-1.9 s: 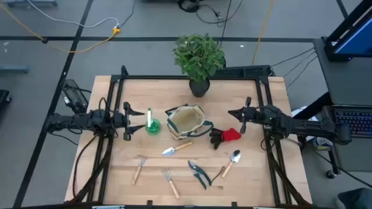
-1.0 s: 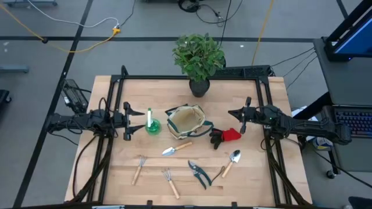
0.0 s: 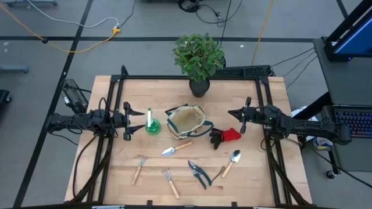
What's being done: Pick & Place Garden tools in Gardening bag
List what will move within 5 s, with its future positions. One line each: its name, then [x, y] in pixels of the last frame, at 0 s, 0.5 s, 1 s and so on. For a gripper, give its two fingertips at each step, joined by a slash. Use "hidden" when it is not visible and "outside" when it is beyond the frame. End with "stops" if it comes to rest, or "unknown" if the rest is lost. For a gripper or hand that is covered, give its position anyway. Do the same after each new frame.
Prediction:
robot's left gripper: [145, 114]/[145, 125] [145, 114]/[145, 125] [145, 114]/[145, 125] [145, 114]/[145, 125] [145, 114]/[145, 125] [145, 114]/[145, 125] [139, 108]/[140, 120] [135, 105]/[136, 117] [139, 110]/[138, 122] [142, 124]/[138, 135] [145, 113]/[146, 123]
robot's right gripper: [229, 112]/[229, 112] [229, 112]/[229, 112] [229, 112]/[229, 112] [229, 112]/[229, 112] [229, 112]/[229, 112] [229, 112]/[229, 112] [230, 108]/[230, 108] [232, 101]/[232, 101] [228, 111]/[229, 107] [227, 106]/[229, 102] [226, 106]/[228, 102]

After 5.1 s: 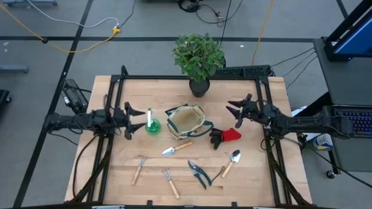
green spray bottle: [152, 123] [154, 124] [155, 126] [157, 127] [157, 127] [158, 125] [160, 125] [164, 125] [177, 123] [184, 124] [186, 128]
robot's left gripper: [146, 114]/[146, 124] [149, 118]/[150, 127] [150, 119]/[152, 127] [153, 121]/[155, 130] [156, 119]/[158, 128] [157, 120]/[158, 125] [161, 120]/[162, 125] [166, 120]/[166, 127] [178, 117]/[178, 124] [192, 118]/[191, 124] [188, 124]/[185, 129]

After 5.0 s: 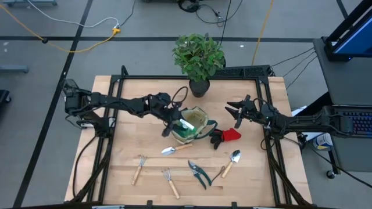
green spray bottle: [186, 128] [184, 127] [183, 126] [181, 127] [180, 128] [180, 128] [182, 126] [185, 122] [187, 118] [188, 116] [187, 114]
canvas gardening bag: [191, 125] [188, 124] [185, 124] [185, 124] [185, 125] [184, 124] [185, 123] [186, 121] [187, 119] stops
robot's left gripper: [188, 124]/[185, 129] [186, 122]/[185, 127] [186, 122]/[183, 130] [182, 113]/[179, 124] [187, 118]/[183, 128] [185, 122]/[183, 127] [187, 121]/[186, 122] [189, 113]/[188, 116] [191, 112]/[191, 114] [191, 108]/[190, 110] [189, 104]/[188, 111]

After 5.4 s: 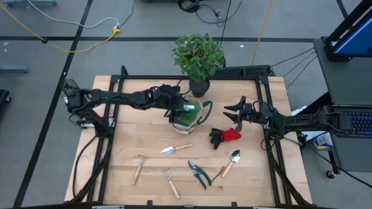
red and black gloves: [224, 137] [224, 137] [224, 137] [224, 137] [223, 137] [219, 135] [211, 131] [197, 124] [184, 116] stops
robot's left gripper: [188, 102]/[188, 110] [183, 106]/[182, 116] [174, 113]/[173, 122] [162, 115]/[161, 125] [154, 117]/[153, 126] [155, 119]/[155, 128] stops
robot's right gripper: [223, 112]/[224, 108] [223, 119]/[223, 114] [223, 134]/[220, 126] [219, 138]/[218, 130] [229, 140]/[229, 133] [229, 134]/[229, 133] [216, 133]/[216, 133] [199, 119]/[199, 119] [190, 115]/[190, 115] [189, 116]/[189, 114] [189, 114]/[190, 108]

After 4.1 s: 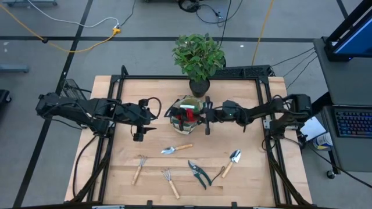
red and black gloves: [181, 115] [182, 115] [184, 115] [184, 115] [186, 115] [187, 115] [188, 115] [189, 116] [191, 118] [192, 120] [193, 121]
robot's left gripper: [158, 118]/[157, 127] [158, 118]/[157, 127] [160, 117]/[159, 127] [169, 113]/[169, 123] [182, 112]/[184, 120] [182, 110]/[184, 118] [184, 115]/[185, 116] [184, 114]/[184, 114] [185, 118]/[185, 118] [190, 118]/[190, 119] [189, 124]/[189, 125]
robot's right gripper: [189, 116]/[189, 115] [189, 116]/[189, 113] [189, 114]/[190, 108] [195, 129]/[194, 123] [195, 129]/[195, 123] [197, 126]/[195, 120] [195, 121]/[195, 120] [195, 122]/[195, 122] [195, 123]/[195, 123] [196, 126]/[196, 125] [196, 127]/[196, 127]

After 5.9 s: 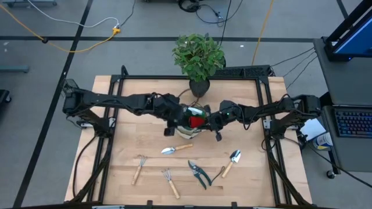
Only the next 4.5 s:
green spray bottle: [193, 117] [193, 117] [189, 118] [187, 119] [186, 120] [186, 120] [187, 119] stops
robot's left gripper: [185, 119]/[184, 125] [189, 126]/[187, 132] [181, 133]/[181, 134] [175, 128]/[174, 133] [171, 128]/[170, 134] [170, 128]/[170, 133] [172, 125]/[172, 125] [169, 117]/[169, 117] stops
robot's right gripper: [197, 128]/[197, 128] [197, 128]/[197, 128] [197, 128]/[197, 128] [197, 128]/[197, 128] [197, 128]/[197, 128] [197, 128]/[197, 128] [197, 128]/[197, 128] [197, 128]/[197, 128] [196, 127]/[196, 126] [194, 123]/[193, 119]

